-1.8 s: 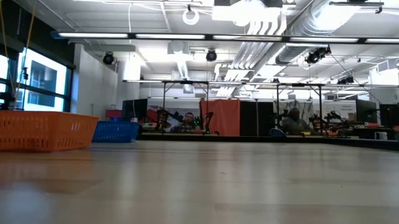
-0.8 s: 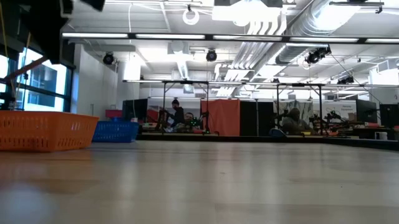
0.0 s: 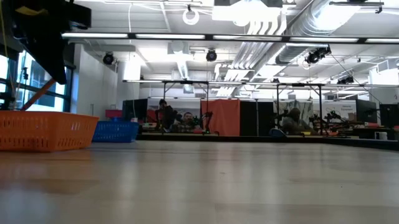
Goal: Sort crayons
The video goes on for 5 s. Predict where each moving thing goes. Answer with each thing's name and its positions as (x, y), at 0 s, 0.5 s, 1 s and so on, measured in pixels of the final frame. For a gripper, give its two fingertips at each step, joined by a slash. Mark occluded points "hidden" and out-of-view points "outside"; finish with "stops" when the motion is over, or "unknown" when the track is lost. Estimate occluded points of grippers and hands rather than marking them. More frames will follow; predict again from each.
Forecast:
robot's left gripper: (64, 81)/(64, 81) (65, 81)/(67, 82) (98, 67)/(100, 64) (122, 27)/(124, 15) outside outside outside outside outside outside outside

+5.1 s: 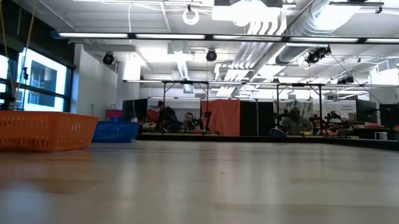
robot's right gripper: outside outside outside outside outside outside/(365, 10) (377, 23)/(355, 34) stops

